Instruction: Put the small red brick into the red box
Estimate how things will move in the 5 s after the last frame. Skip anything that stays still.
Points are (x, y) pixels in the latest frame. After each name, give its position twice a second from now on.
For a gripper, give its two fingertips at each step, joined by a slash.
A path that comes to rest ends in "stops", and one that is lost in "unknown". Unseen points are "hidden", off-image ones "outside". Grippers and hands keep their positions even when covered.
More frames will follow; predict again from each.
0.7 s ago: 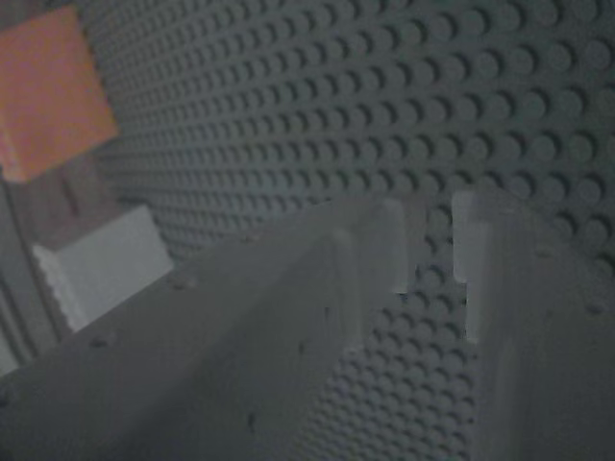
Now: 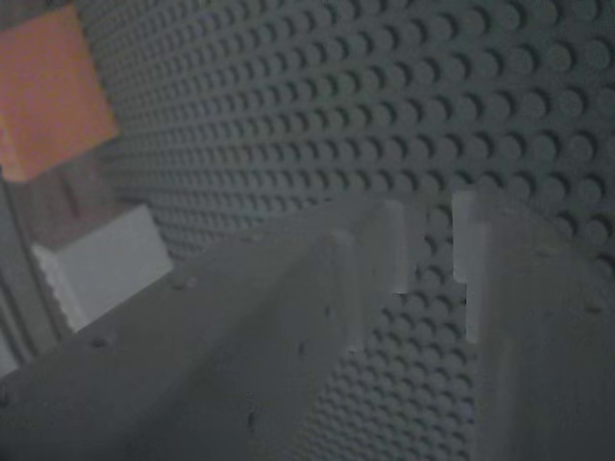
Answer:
small red brick: hidden hidden (613, 46) (529, 107) (422, 184) (341, 243) (364, 234) (386, 225) (400, 219) stops
white robot gripper: (419, 221)/(459, 219) (419, 221)/(459, 219) (419, 221)/(459, 219) (375, 219)/(459, 219) (321, 216)/(459, 219) (283, 213)/(459, 219) (311, 214)/(460, 219) (340, 215)/(460, 219) (357, 215)/(460, 219) stops

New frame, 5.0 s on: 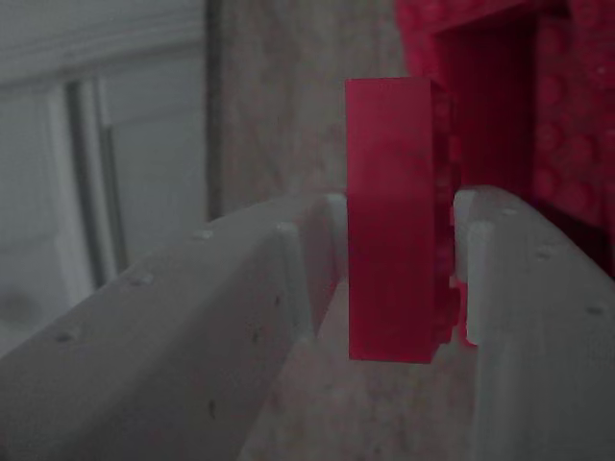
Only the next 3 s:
small red brick: (400, 219) (449, 137) hidden hidden hidden hidden hidden
white robot gripper: (357, 215)/(460, 219) (310, 214)/(459, 219) (340, 216)/(459, 219) (389, 219)/(459, 219) (419, 221)/(459, 219) stops

